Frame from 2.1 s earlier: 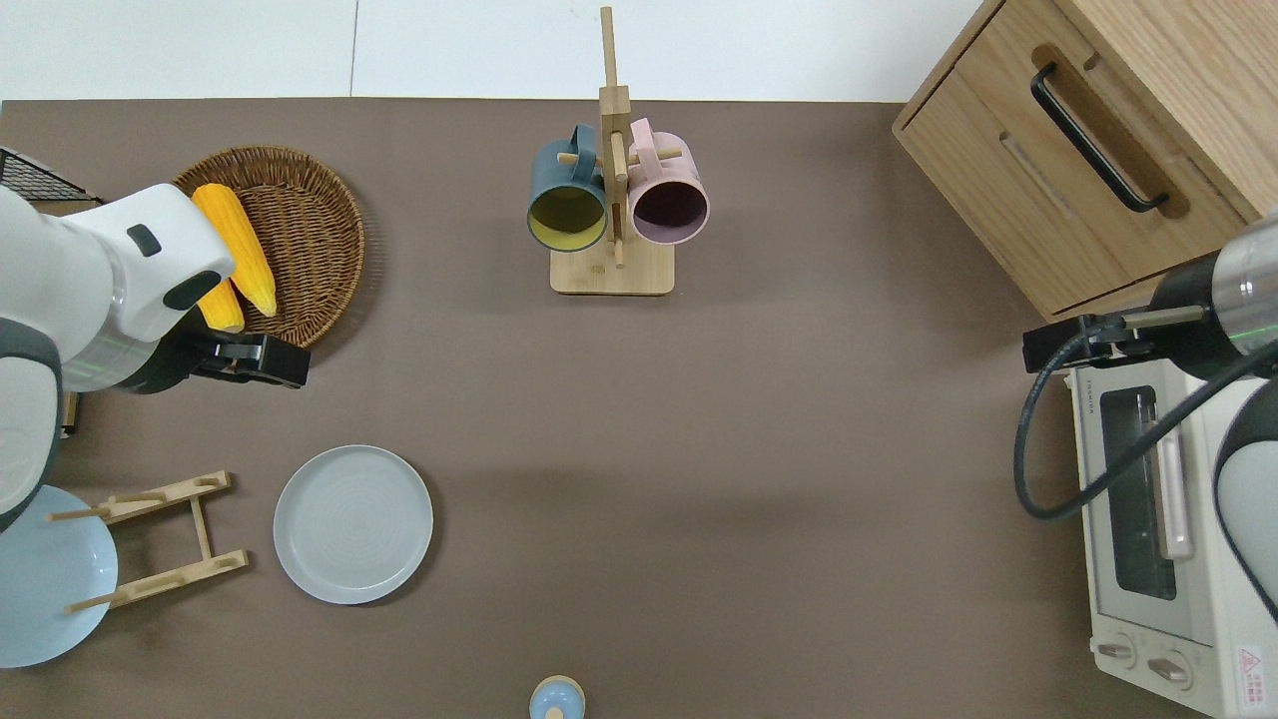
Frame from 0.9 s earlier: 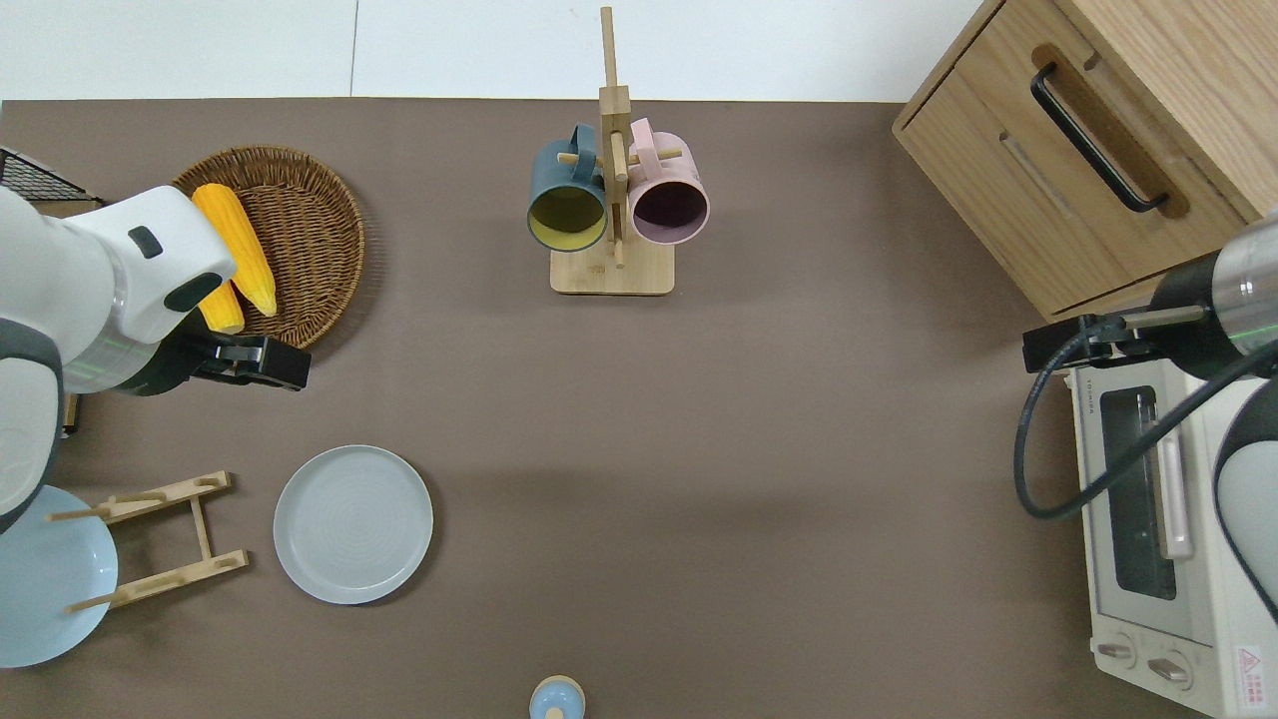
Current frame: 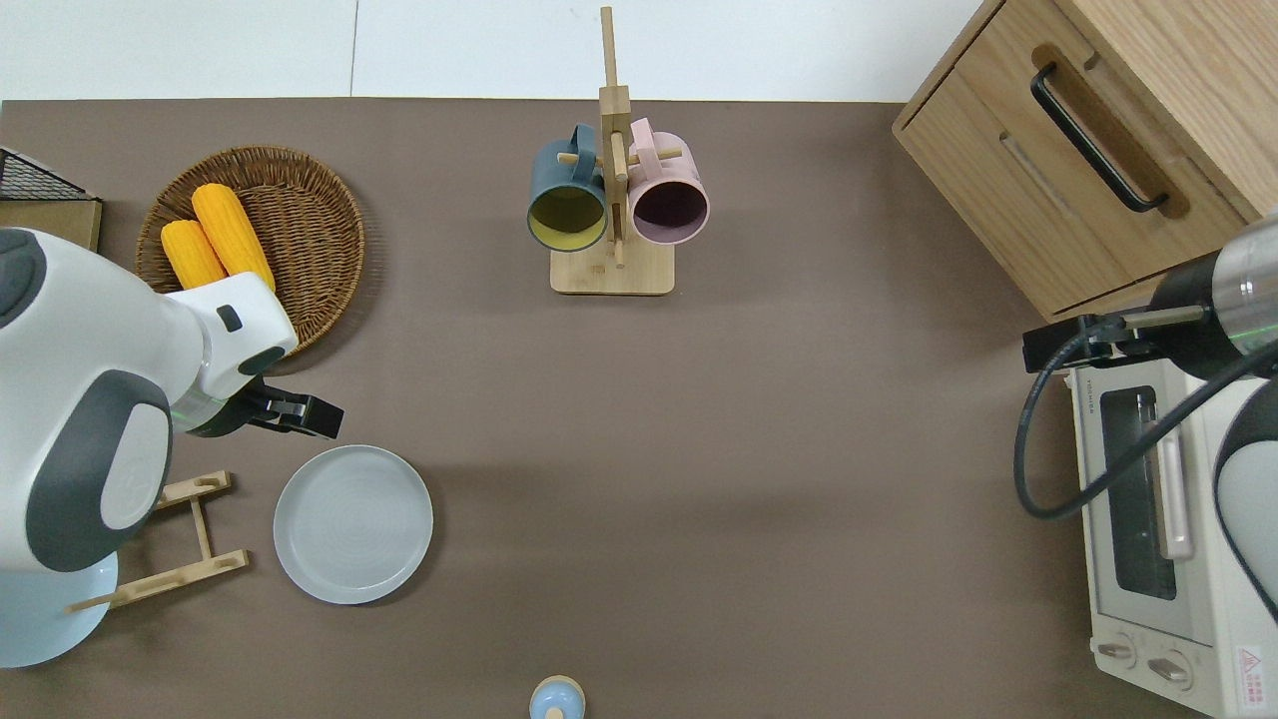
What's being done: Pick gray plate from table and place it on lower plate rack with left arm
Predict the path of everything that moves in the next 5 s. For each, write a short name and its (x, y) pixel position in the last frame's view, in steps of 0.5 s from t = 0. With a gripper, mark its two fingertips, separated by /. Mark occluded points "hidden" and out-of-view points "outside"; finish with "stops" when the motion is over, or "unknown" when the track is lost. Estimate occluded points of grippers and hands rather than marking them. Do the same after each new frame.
gray plate: (353, 523) (353, 523) (353, 523) (353, 523) (353, 523) (353, 523) (353, 523) (356, 521) (363, 512) (352, 508) (329, 506)
robot's left gripper: (328, 429)/(242, 413) (328, 457)/(246, 434) (334, 473)/(260, 443) (341, 482)/(272, 449) (339, 492)/(272, 460) (345, 499)/(281, 468) (347, 499)/(284, 468) (335, 490)/(298, 472) (317, 481)/(309, 477) (310, 479)/(304, 477) (266, 477)/(261, 475)

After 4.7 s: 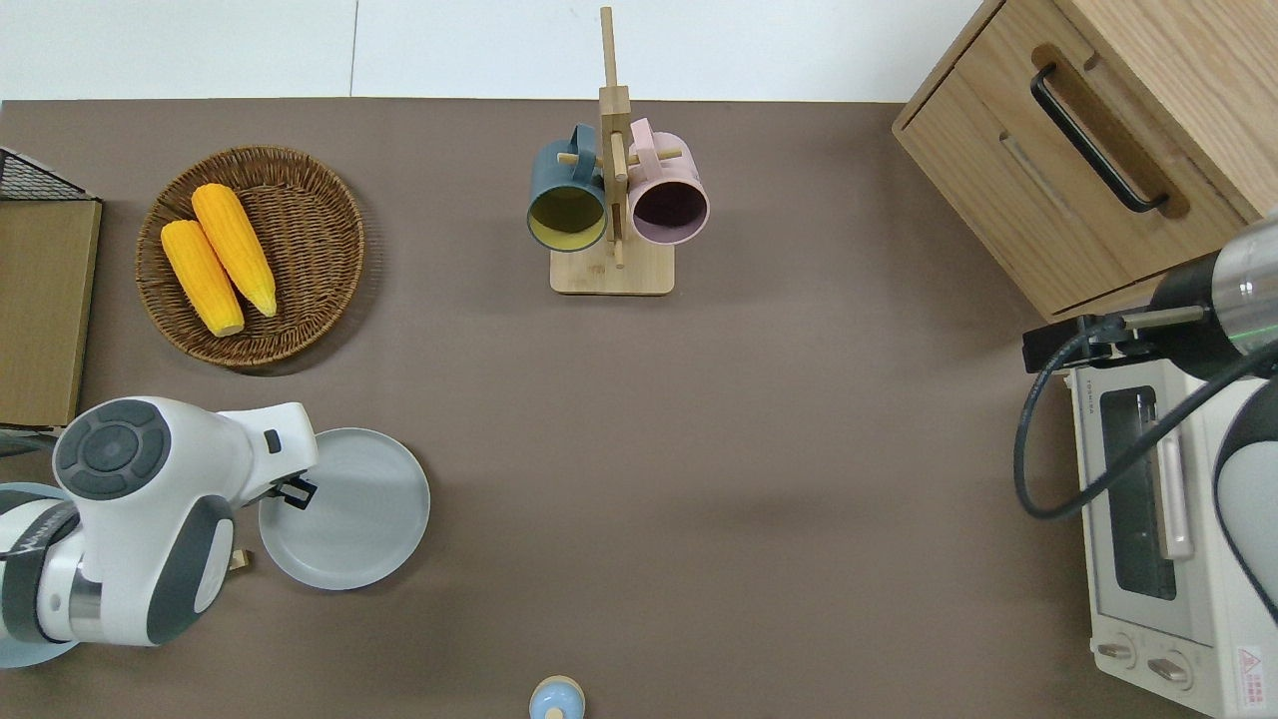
gray plate: (343, 507) (314, 508) (277, 523) (244, 540) (202, 545) (130, 549) (62, 555) (85, 534) (97, 516) hidden hidden
robot's left gripper: (288, 479)/(283, 477) (251, 479)/(246, 477) (203, 494)/(198, 492) (166, 509)/(161, 507) (127, 511)/(121, 508) (12, 526)/(5, 524) outside outside outside outside (3, 536)/outside

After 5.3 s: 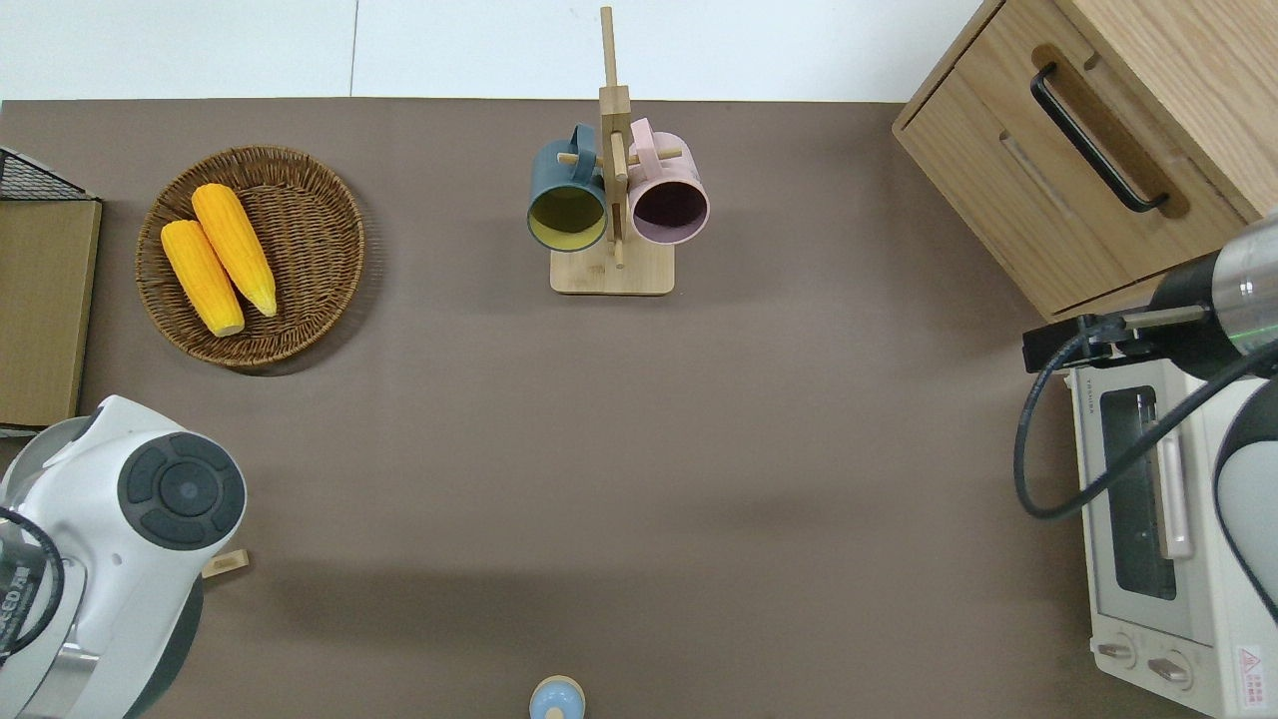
gray plate: (86, 505) (113, 521) (130, 532) (137, 536) (141, 537) (144, 537) (144, 537) hidden (144, 537) stops
robot's left gripper: (9, 543)/(1, 546) (39, 562)/(32, 564) (54, 572)/(47, 574) (64, 577)/(58, 579) (87, 568)/(52, 582) (127, 553)/(23, 594) (126, 533)/(20, 574) (164, 471)/(48, 515) (237, 433)/(121, 471) (294, 437)/(183, 458) (313, 445)/(204, 454)

